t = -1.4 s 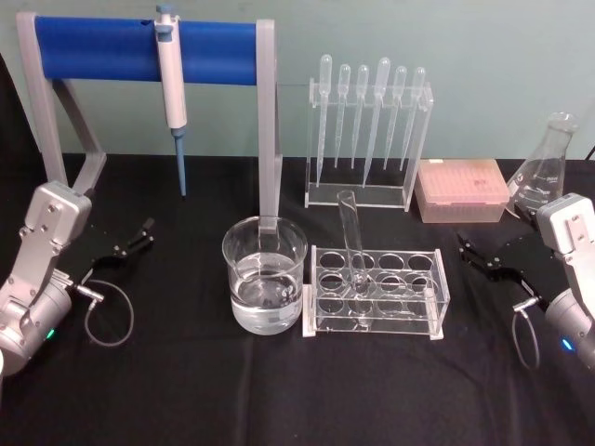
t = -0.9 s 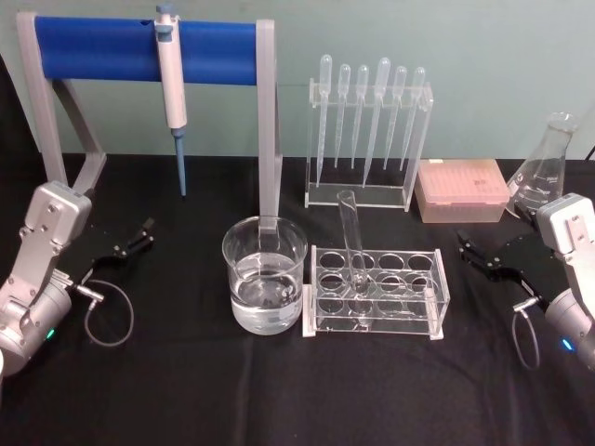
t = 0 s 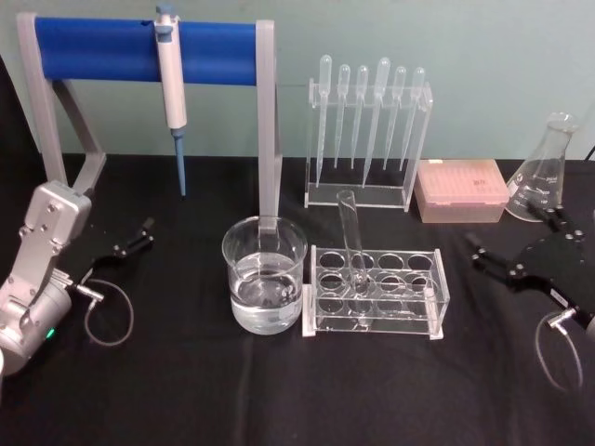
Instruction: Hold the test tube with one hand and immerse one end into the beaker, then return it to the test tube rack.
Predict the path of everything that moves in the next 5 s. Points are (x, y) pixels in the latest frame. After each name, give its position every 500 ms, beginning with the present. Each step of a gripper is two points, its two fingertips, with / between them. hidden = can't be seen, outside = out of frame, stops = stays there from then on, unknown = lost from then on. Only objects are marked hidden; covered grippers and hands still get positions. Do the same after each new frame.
glass test tube: (355, 258) (355, 258) (355, 258) (355, 258) (355, 256) (378, 177) stops
robot's right gripper: (471, 245)/(526, 210) (377, 267)/(420, 224) (333, 261)/(374, 221) (329, 252)/(354, 227) (338, 237)/(348, 228) (364, 158)/(376, 149) stops

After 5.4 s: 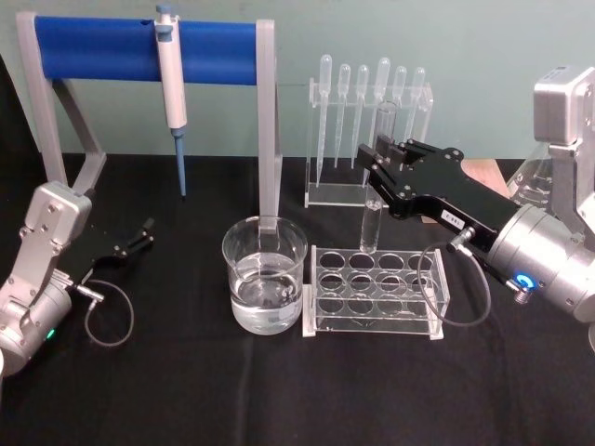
glass test tube: (377, 177) (377, 177) (377, 177) (377, 177) (377, 177) (320, 174) (272, 183) (263, 233) (266, 245) stops
robot's right gripper: (363, 158)/(375, 149) (363, 158)/(375, 149) (363, 158)/(375, 149) (363, 158)/(375, 149) (363, 158)/(375, 149) (311, 148)/(323, 138) (253, 160)/(265, 150) (246, 220)/(257, 210) (252, 231)/(263, 222) stops

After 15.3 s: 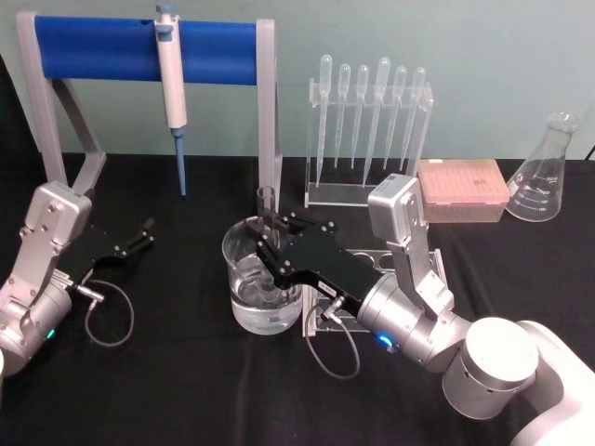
glass test tube: (267, 247) (267, 247) (267, 245) (277, 209) (306, 172) (343, 200) (370, 227) (360, 252) (351, 265) stops
robot's right gripper: (252, 231)/(263, 221) (252, 231)/(263, 221) (252, 231)/(263, 221) (257, 194)/(269, 184) (313, 135)/(326, 125) (362, 182)/(375, 173) (357, 206)/(369, 197) (346, 233)/(357, 224) (338, 257)/(360, 236) (410, 272)/(457, 240) (469, 253)/(525, 236)

